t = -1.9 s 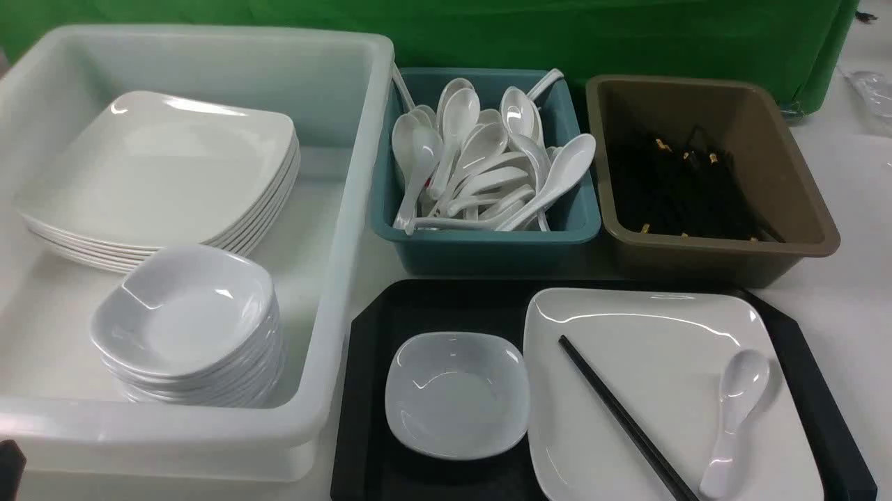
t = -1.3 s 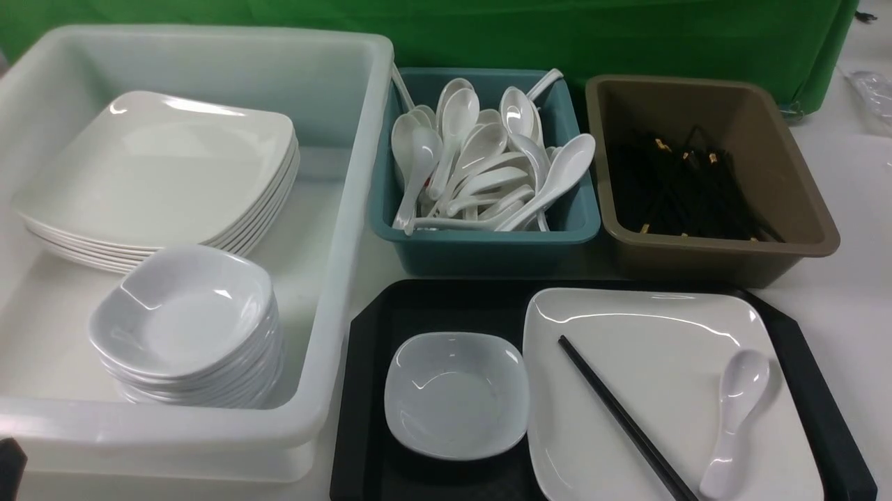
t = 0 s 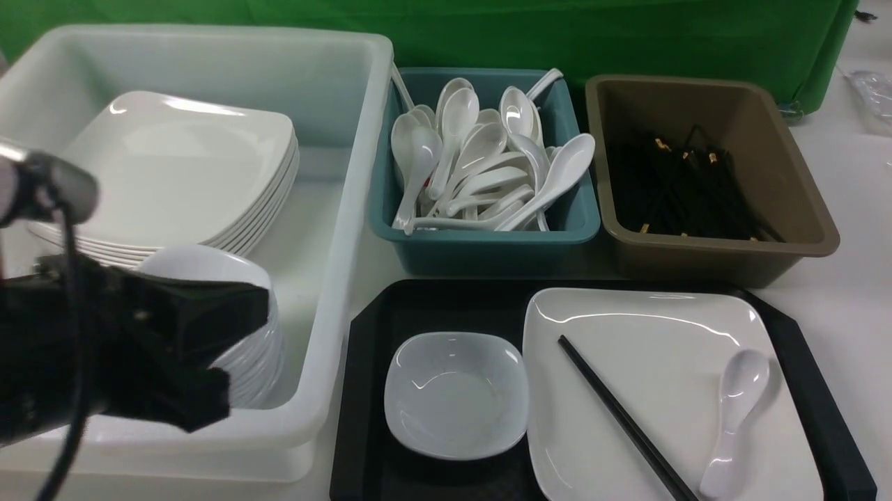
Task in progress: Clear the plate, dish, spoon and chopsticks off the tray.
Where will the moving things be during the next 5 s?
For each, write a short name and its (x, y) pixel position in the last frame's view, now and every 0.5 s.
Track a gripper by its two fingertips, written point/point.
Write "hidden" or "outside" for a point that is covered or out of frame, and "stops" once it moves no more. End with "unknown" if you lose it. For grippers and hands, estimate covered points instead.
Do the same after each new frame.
black chopsticks: (631, 423) (631, 423) (631, 423) (631, 423) (631, 429) (631, 431) (620, 419) (715, 81) (680, 150) (668, 178) (666, 181)
robot's left gripper: (264, 306)/(266, 307) (285, 313)/(287, 314) (356, 330)/(358, 332) (357, 350)/(359, 352) (357, 351)/(359, 353) (357, 351)/(359, 353) (350, 328)/(352, 330) (294, 180)/(296, 182) (302, 215)/(304, 216) (307, 241)/(309, 243) (307, 242)/(309, 244)
robot's right gripper: outside outside (758, 432)/(781, 420) (645, 478)/(684, 449) (634, 493)/(665, 471) (640, 490)/(659, 477) (648, 478)/(661, 467) (698, 87)/(715, 85) (705, 114)/(746, 111) (742, 426)/(795, 428) (699, 439)/(746, 444)

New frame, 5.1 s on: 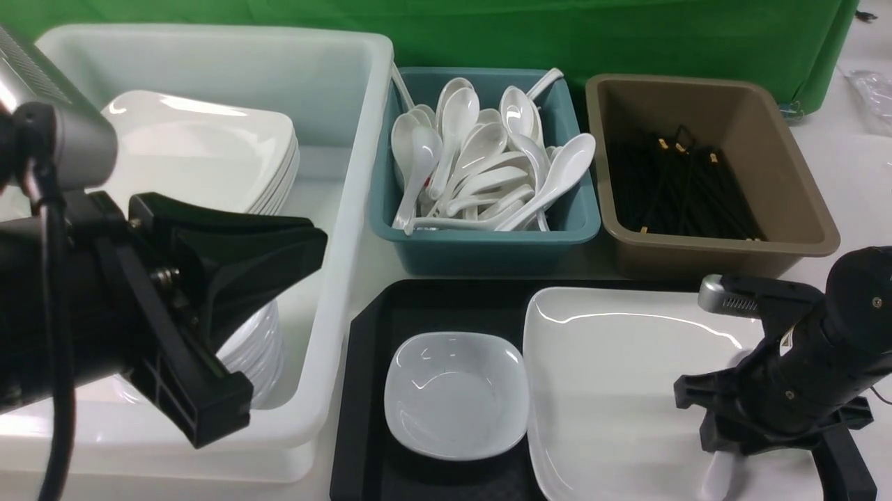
white soup spoon: (734, 422) (712, 345) (565, 157) (552, 197) (548, 219) (544, 220) (544, 220) (544, 220) (544, 220) (544, 220) hidden
large white square plate: (666, 401) (666, 401) (666, 401) (666, 401) (666, 401) (666, 401) (666, 401) (666, 387) (704, 390) (405, 156) (202, 92)
robot's left gripper: (306, 242)/(308, 244) (303, 242)/(305, 244) (299, 233)/(301, 235) (296, 239)/(298, 241) (298, 249)/(300, 251) (298, 250)/(300, 252) (298, 250)/(300, 252) (298, 250)/(300, 252) (297, 250)/(299, 252) (134, 244)/(137, 246) outside
robot's right gripper: (703, 439)/(739, 442) (702, 380)/(721, 378) (536, 103)/(556, 102) (565, 144)/(590, 137) outside/(624, 468) outside/(591, 450) outside/(569, 453) (572, 495)/(588, 470) (650, 446)/(655, 439) (551, 278)/(556, 268) (139, 166)/(137, 155)

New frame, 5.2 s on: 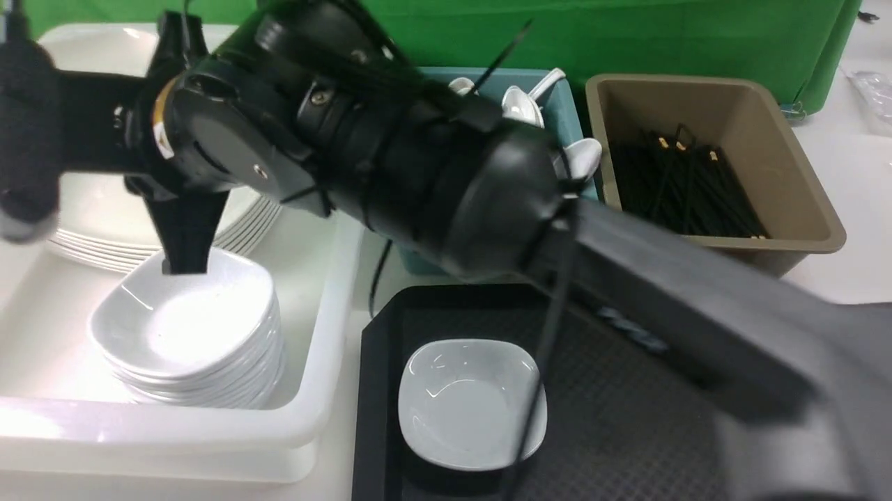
large white square plate: (146, 111) (140, 124) (142, 142) (156, 166) stops
small white dish: (471, 404) (471, 404) (471, 404) (471, 404) (471, 404) (465, 406) (458, 409) (454, 411) (453, 404) (407, 336) (332, 234)
robot's left gripper: outside outside outside outside (88, 368)/(90, 370) (420, 445)/(422, 448) (487, 414)/(520, 458) (500, 401)/(542, 451) (487, 411)/(526, 453) (539, 441)/(543, 445) (326, 287)/(328, 290)
robot's right gripper: (151, 162)/(151, 153) (171, 184)/(170, 177) (161, 203)/(159, 186) (148, 183)/(149, 127) (354, 3)/outside (794, 245)/(797, 243) outside outside outside outside outside

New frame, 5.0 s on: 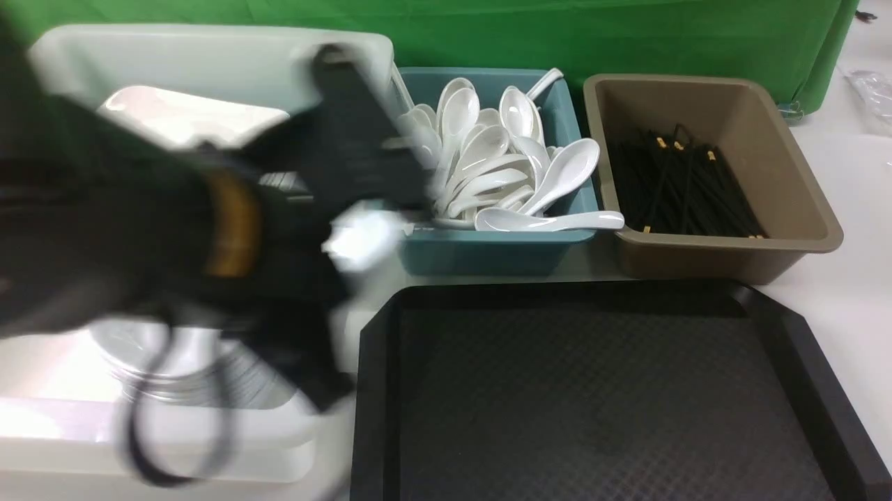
small white dish: (332, 234) (183, 299) stops
robot's left gripper: (326, 287)/(328, 290) (191, 298)/(194, 304) (182, 275)/(235, 337) (145, 321)/(147, 323) (162, 408)/(163, 409) (165, 419)/(166, 420) (164, 419)/(166, 421) (164, 419)/(166, 421) (111, 361)/(113, 363) (23, 459)/(25, 459) (22, 465)/(24, 465)

